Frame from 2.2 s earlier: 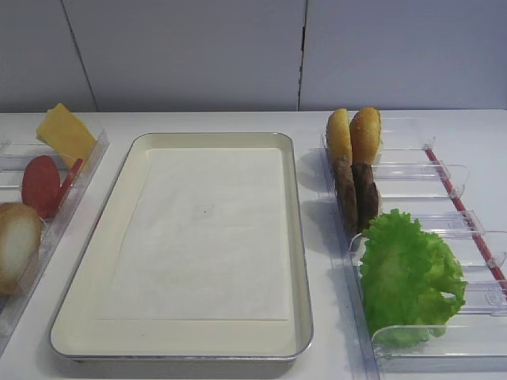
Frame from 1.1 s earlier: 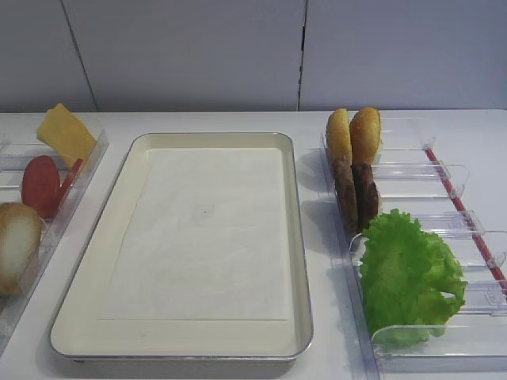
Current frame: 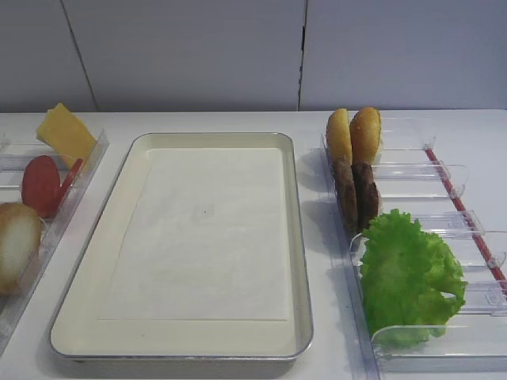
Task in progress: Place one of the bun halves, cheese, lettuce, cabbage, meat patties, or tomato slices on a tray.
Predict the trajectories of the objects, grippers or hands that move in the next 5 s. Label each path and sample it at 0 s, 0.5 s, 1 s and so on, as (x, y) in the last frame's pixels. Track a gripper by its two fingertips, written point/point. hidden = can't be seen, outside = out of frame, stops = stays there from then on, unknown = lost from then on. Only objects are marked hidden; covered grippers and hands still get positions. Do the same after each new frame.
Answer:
toasted bun half: (15, 249) (15, 249) (15, 249) (15, 249) (15, 249) (15, 249) (15, 249) (16, 249) (16, 249) (18, 226) (45, 193)
black gripper: outside outside (29, 199)/(0, 206) (34, 200)/(0, 206) (42, 201)/(0, 208) (47, 213)/(4, 218) (50, 225)/(8, 228) (27, 229)/(6, 231) (20, 231)/(6, 233) (18, 208)/(5, 211) (44, 174)/(30, 177)

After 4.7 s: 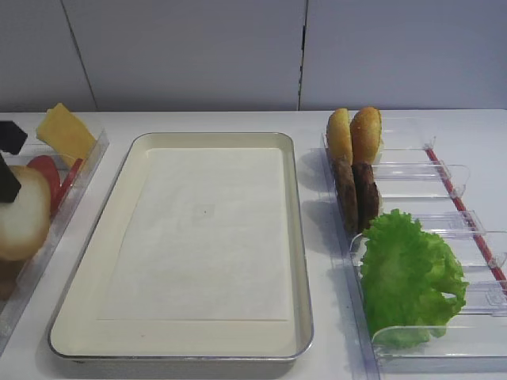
toasted bun half: (19, 213) (60, 182) (126, 180) (180, 218) (208, 241) (213, 249) (203, 258) (198, 268) stops
black gripper: (17, 194)/(4, 197) (59, 162)/(45, 166) (123, 161)/(110, 165) (176, 199)/(163, 204) (204, 222)/(190, 227) (207, 231)/(193, 236) (191, 245)/(179, 253) (206, 241)/(150, 256) (192, 222)/(139, 233) (116, 180)/(75, 188) (40, 138)/(10, 143)

